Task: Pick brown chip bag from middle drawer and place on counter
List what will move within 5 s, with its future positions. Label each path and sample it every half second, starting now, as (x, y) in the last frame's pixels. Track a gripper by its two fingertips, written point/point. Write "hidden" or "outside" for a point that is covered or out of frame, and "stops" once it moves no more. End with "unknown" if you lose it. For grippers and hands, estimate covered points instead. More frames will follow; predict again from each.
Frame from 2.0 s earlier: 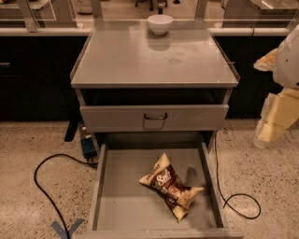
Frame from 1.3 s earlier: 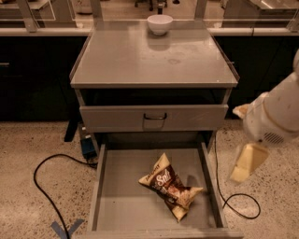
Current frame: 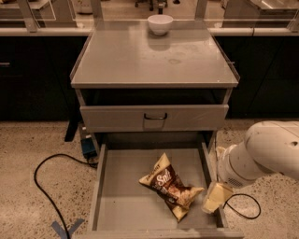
brown chip bag: (171, 187) (171, 187) (171, 187) (171, 187) (171, 187) (171, 187) (169, 188) (165, 191) (162, 195) (158, 190) (158, 170)
robot gripper: (206, 210)/(217, 150) (192, 199)/(208, 145) (181, 195)/(200, 148) (174, 197)/(193, 156) (170, 204)/(188, 164) (160, 207)/(176, 170) (151, 210)/(168, 175) (148, 209)/(163, 180) (152, 201)/(160, 185) (152, 189)/(157, 178) (152, 167)/(157, 157)

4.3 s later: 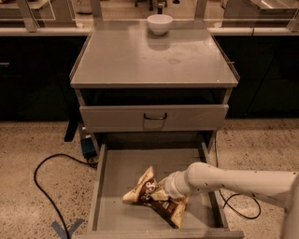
brown chip bag: (158, 197) (158, 177) (155, 154) (150, 130) (146, 105) (151, 85) (156, 65) (154, 54) (150, 49) (158, 30) (163, 35)
robot gripper: (152, 196)/(157, 185) (152, 174)/(157, 164) (148, 150)/(155, 139) (143, 125)/(151, 113) (137, 100)/(147, 86) (143, 80)/(153, 65) (148, 60)/(158, 44) (146, 50)/(155, 35) (142, 45)/(150, 32) (149, 25)/(156, 14) (153, 29)/(159, 18)

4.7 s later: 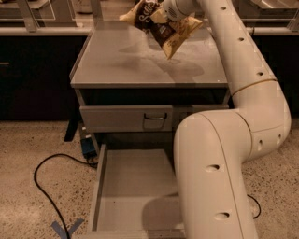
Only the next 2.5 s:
brown chip bag: (161, 23) (163, 42) (164, 52) stops
robot gripper: (151, 18)/(158, 7) (154, 35)/(160, 24) (154, 46)/(161, 35) (155, 46)/(161, 35) (151, 49)/(162, 33) (146, 54)/(163, 30)

